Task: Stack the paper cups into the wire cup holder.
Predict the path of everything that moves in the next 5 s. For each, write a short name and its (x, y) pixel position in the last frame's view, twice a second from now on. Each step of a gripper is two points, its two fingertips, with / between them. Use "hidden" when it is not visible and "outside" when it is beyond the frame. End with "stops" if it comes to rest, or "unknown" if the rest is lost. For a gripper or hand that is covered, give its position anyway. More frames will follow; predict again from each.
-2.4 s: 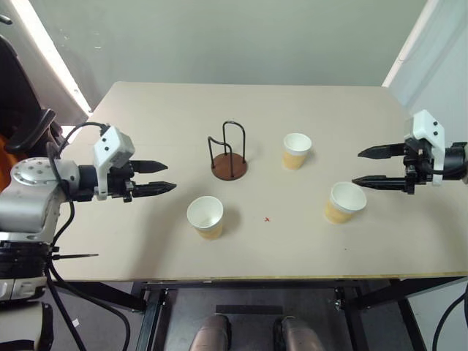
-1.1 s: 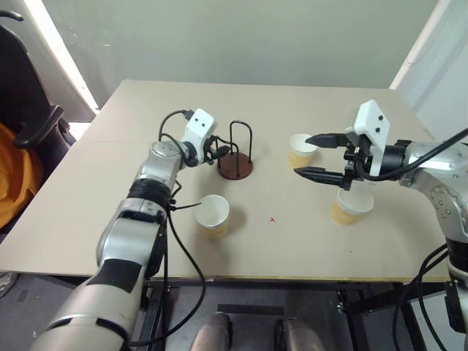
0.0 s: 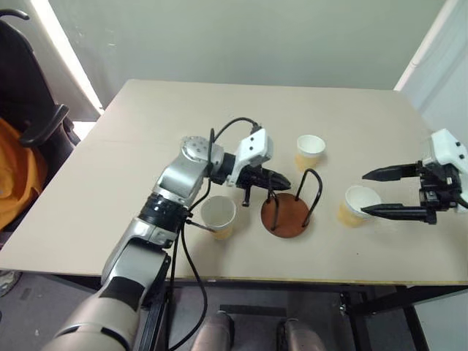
wire cup holder with wooden base: (290, 207) (287, 217) (285, 219) (283, 219) (280, 219) (278, 219) stops
paper cup with tan sleeve: (358, 206) (358, 206) (358, 206) (356, 206) (351, 201) (344, 179) (317, 191) (291, 203) (276, 210) stops
paper cup with tan sleeve: (309, 153) (309, 153) (309, 153) (306, 152) (302, 152) (300, 152) (299, 151) (298, 151) (297, 150) (297, 148) (298, 146)
paper cup with tan sleeve: (219, 217) (219, 217) (219, 217) (216, 218) (213, 218) (211, 218) (209, 218) stops
left gripper: (290, 184)/(290, 187) (292, 191)/(291, 204) (279, 185)/(275, 214) (251, 160)/(248, 199) (230, 156)/(230, 199) (222, 153)/(225, 195) (219, 145)/(225, 185) (216, 137)/(225, 175) (215, 127)/(229, 162) (211, 132)/(226, 167) (208, 137)/(223, 172)
right gripper: (362, 177)/(361, 209) (353, 188)/(354, 222) (361, 190)/(359, 221) (360, 192)/(358, 221) (354, 202)/(354, 216) (348, 177)/(344, 186) (324, 165)/(328, 185) (300, 152)/(311, 184) (299, 123)/(303, 153) (300, 134)/(301, 152) (301, 146)/(299, 152)

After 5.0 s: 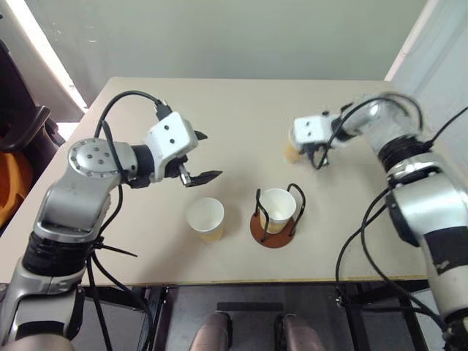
wire cup holder with wooden base: (276, 218) (272, 217) (269, 216) (268, 216) (268, 216) (271, 217) (275, 217) (279, 218) (282, 219) (285, 220) (288, 222)
paper cup with tan sleeve: (276, 211) (273, 210) (270, 209) (269, 209) (269, 210) (271, 211) (276, 211) (280, 211) (283, 213) (287, 214) (290, 216)
paper cup with tan sleeve: (298, 146) (284, 150) (283, 174) (274, 197) (270, 207) (272, 207) (277, 207) (282, 208) (285, 210) (289, 211) (292, 212)
paper cup with tan sleeve: (206, 219) (204, 220) (202, 219) (201, 218) (201, 218) (201, 216) (205, 206) (243, 176) (276, 169) (285, 186) (294, 204)
left gripper: (208, 137)/(223, 172) (207, 167)/(210, 207) (200, 179)/(202, 220) (188, 166)/(193, 205) (196, 175)/(196, 209) (209, 189)/(206, 206) (214, 183)/(213, 190) (251, 149)/(252, 157) (287, 136)/(285, 149) (300, 150)/(288, 168) (312, 164)/(291, 187)
right gripper: (301, 146)/(299, 152) (299, 153)/(294, 166) (297, 178)/(294, 190) (283, 183)/(298, 206) (271, 160)/(284, 200) (273, 146)/(276, 193) (289, 147)/(291, 194) (329, 144)/(329, 192) (355, 145)/(350, 193) (366, 150)/(358, 199) (377, 155)/(365, 206)

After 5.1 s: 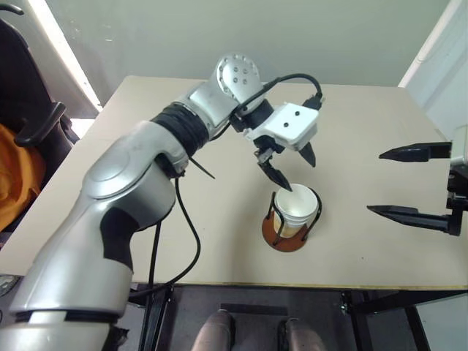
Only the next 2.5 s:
wire cup holder with wooden base: (289, 222) (286, 222) (283, 222) (281, 221) (278, 220) (276, 219)
paper cup with tan sleeve: (291, 216) (287, 216) (284, 216) (282, 215) (280, 215) (278, 214)
paper cup with tan sleeve: (293, 213) (290, 212) (287, 212) (284, 212) (281, 211) (279, 211)
paper cup with tan sleeve: (295, 208) (292, 207) (289, 207) (286, 206) (283, 206) (281, 205)
left gripper: (314, 167)/(292, 191) (263, 142)/(249, 175) (175, 167)/(178, 197) (157, 168)/(166, 196) (146, 170)/(159, 195) (140, 171)/(156, 196)
right gripper: (379, 156)/(366, 207) (375, 160)/(365, 201) (365, 154)/(360, 191) (368, 154)/(361, 188) (369, 154)/(361, 187) (369, 152)/(361, 184)

